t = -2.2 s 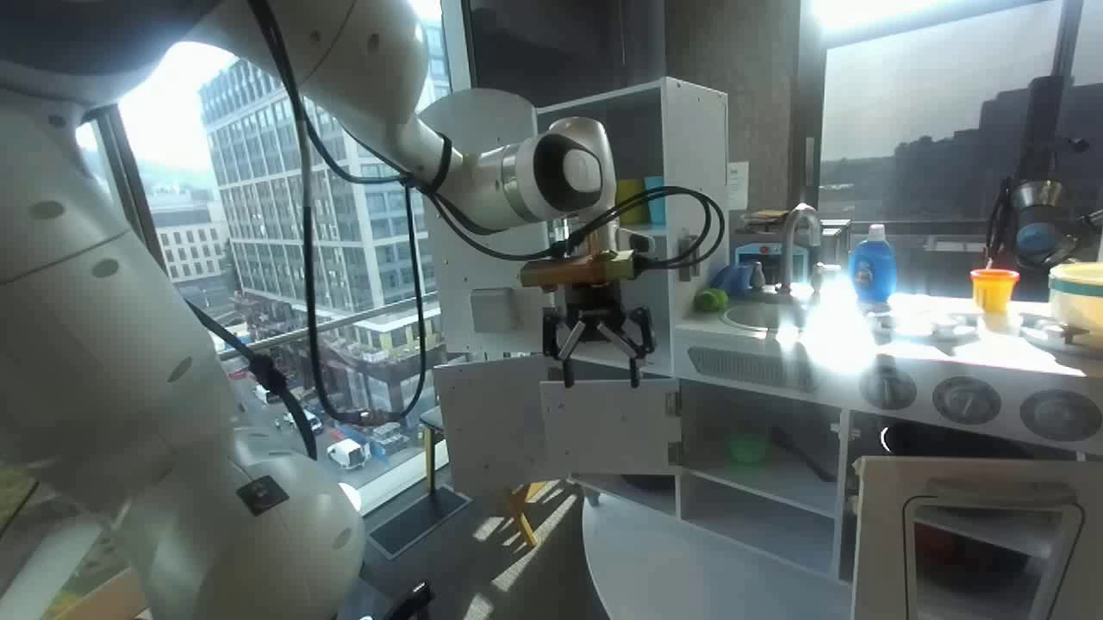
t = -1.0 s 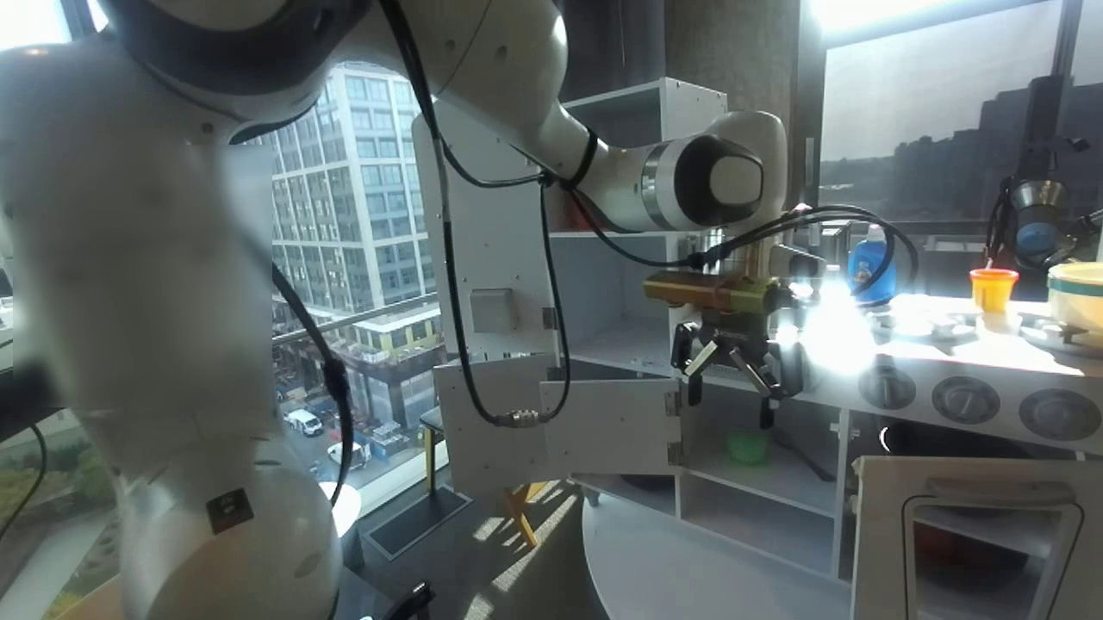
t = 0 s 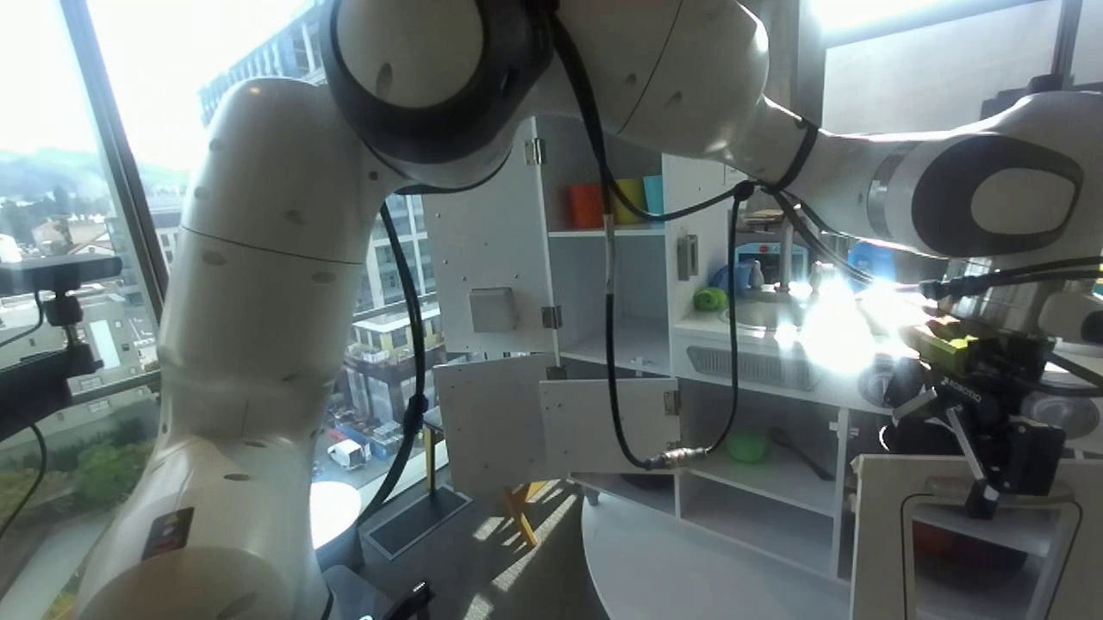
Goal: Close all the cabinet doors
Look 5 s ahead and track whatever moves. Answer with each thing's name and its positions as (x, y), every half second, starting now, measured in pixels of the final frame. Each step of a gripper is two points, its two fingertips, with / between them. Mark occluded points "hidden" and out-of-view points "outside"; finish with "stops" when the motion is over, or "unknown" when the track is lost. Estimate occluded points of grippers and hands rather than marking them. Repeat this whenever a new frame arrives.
white oven door with window: (975, 544) (972, 537) (968, 529) stops
gripper: (979, 519)/(906, 460) (971, 544)/(911, 484) (931, 513)/(884, 457) (943, 477)/(863, 430) (810, 517)/(726, 476) (644, 567)/(569, 544) (541, 497)/(481, 506) (437, 435)/(390, 454) (424, 421)/(378, 437) (456, 374)/(416, 386) (537, 316)/(503, 325)

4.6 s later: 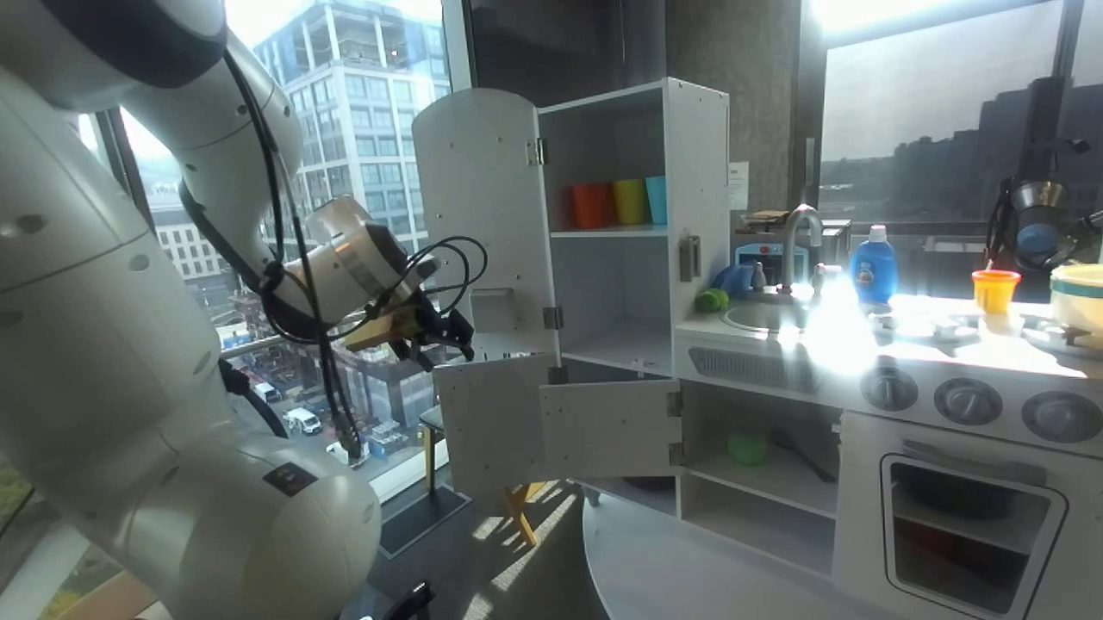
small white cabinet door: (608, 429) (608, 429) (608, 429) (608, 429) (608, 429) (608, 430) (611, 440) (639, 465) (698, 482) (705, 480) (695, 480)
gripper: (470, 357)/(432, 368) (548, 315)/(515, 324) (571, 335)/(540, 342) (598, 362)/(567, 365) (607, 378)/(576, 380) (625, 374)/(598, 386) (640, 379)/(617, 396) (671, 388)/(650, 406) (708, 397)/(688, 412) (708, 395)/(690, 404) (691, 400)/(675, 403)

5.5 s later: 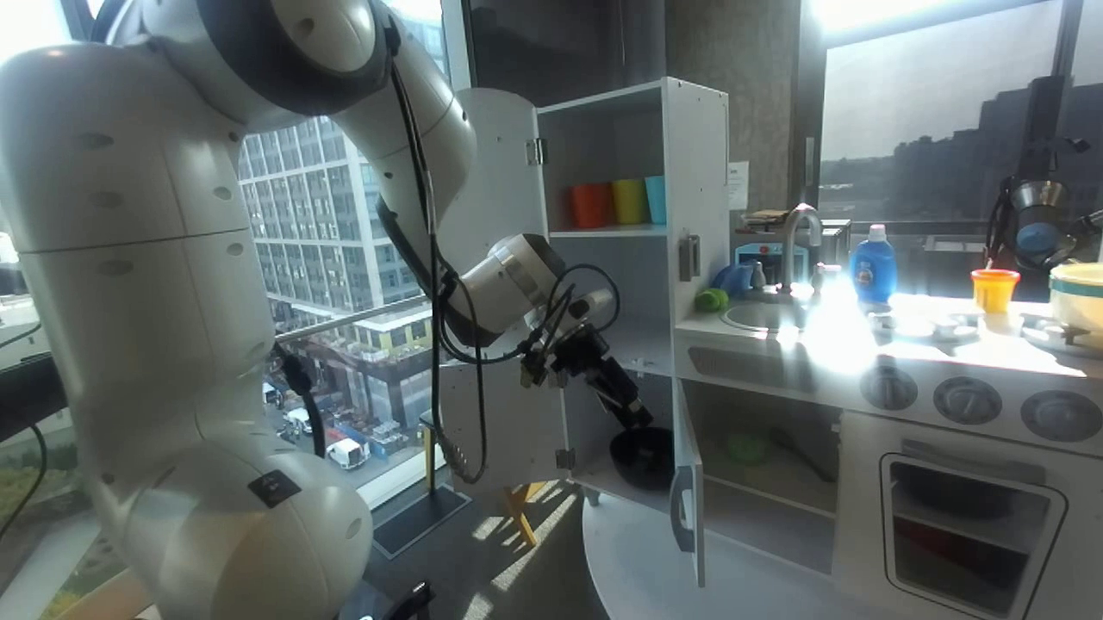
small white cabinet door: (686, 480) (706, 477) (725, 473) (744, 466) (758, 449) stops
gripper: (649, 422)/(633, 425) (678, 457)/(651, 457) (723, 459)/(679, 462) (732, 451)/(685, 453) (748, 435)/(697, 436) (732, 437)/(686, 444) (627, 470)/(589, 483) (529, 447)/(499, 452) (493, 391)/(464, 383) (478, 357)/(452, 344) (483, 361)/(460, 345)

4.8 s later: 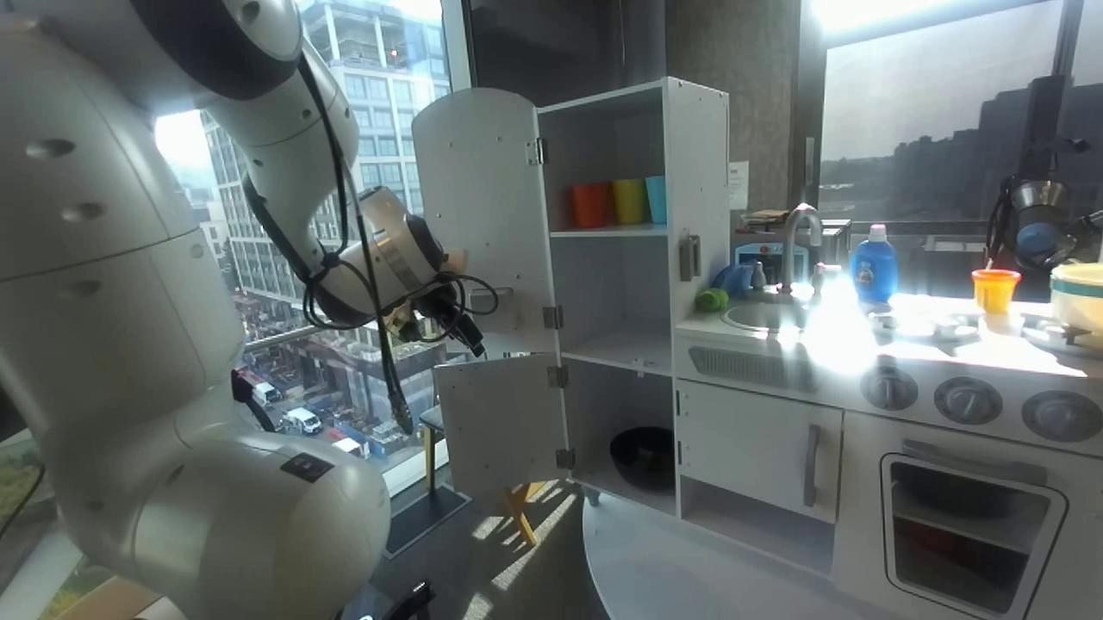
square white freezer door: (502, 422) (502, 422) (502, 424) (510, 431) (536, 444) (562, 456) (580, 463) (588, 461) (596, 460) (611, 448) (617, 439)
gripper: (479, 352)/(455, 337) (490, 374)/(469, 357) (505, 390)/(485, 374) (528, 397)/(509, 384) (540, 416)/(518, 412) (574, 398)/(552, 401) (595, 403)/(574, 408) (594, 431)/(567, 436) (611, 415)/(573, 411) (633, 411)/(594, 405) (635, 398)/(597, 392)

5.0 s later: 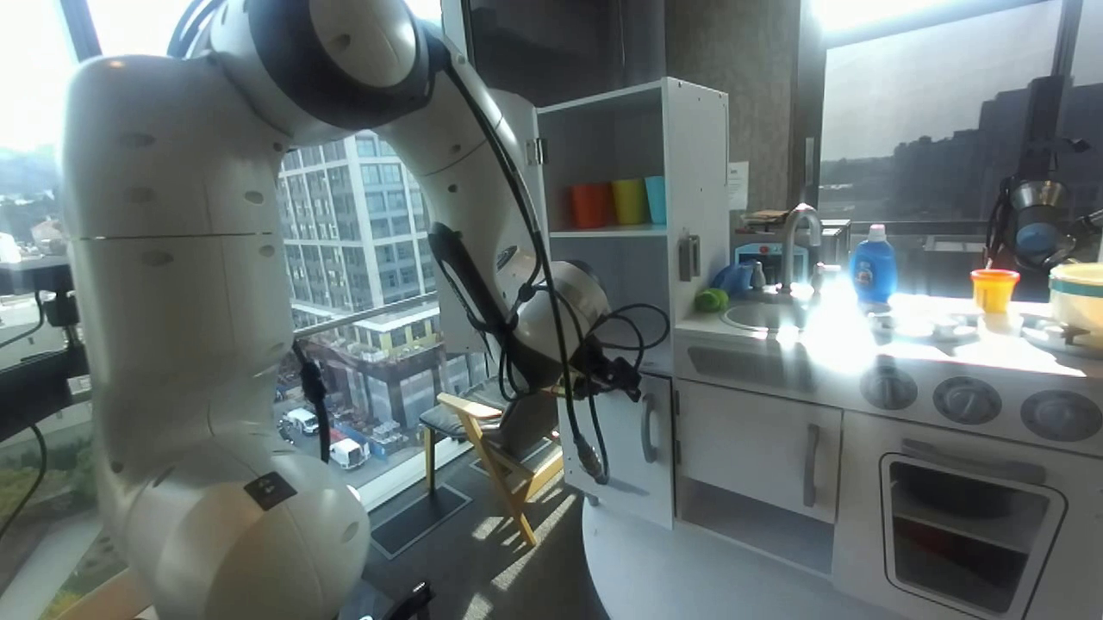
gripper: (635, 398)/(597, 392) (638, 405)/(606, 402) (593, 391)/(569, 399) (517, 352)/(492, 364) (440, 339)/(420, 351) (430, 331)/(411, 343) (419, 331)/(398, 342) (403, 286)/(383, 291) (397, 266)/(378, 264) (408, 251)/(392, 247) (434, 249)/(419, 246)

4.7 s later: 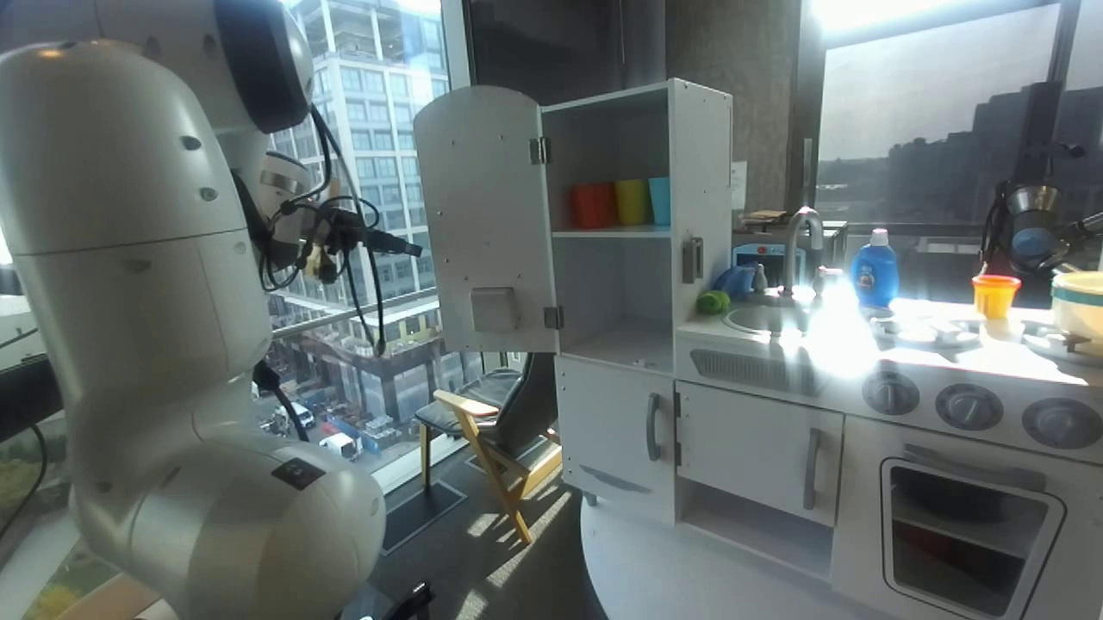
arched white fridge door: (488, 219) (488, 219) (486, 219) (485, 220) (481, 222) (478, 223) (480, 225) (485, 227) (495, 229) (513, 232) (536, 234)
gripper: (419, 250)/(403, 246) (446, 247)/(432, 243) (456, 242)/(446, 240) (443, 246)/(436, 244) (423, 240)/(419, 242) (420, 231)/(420, 235) (421, 233)/(426, 235) (438, 233)/(441, 233) (453, 238)/(456, 235) (480, 240)/(487, 235) (523, 240)/(531, 231)

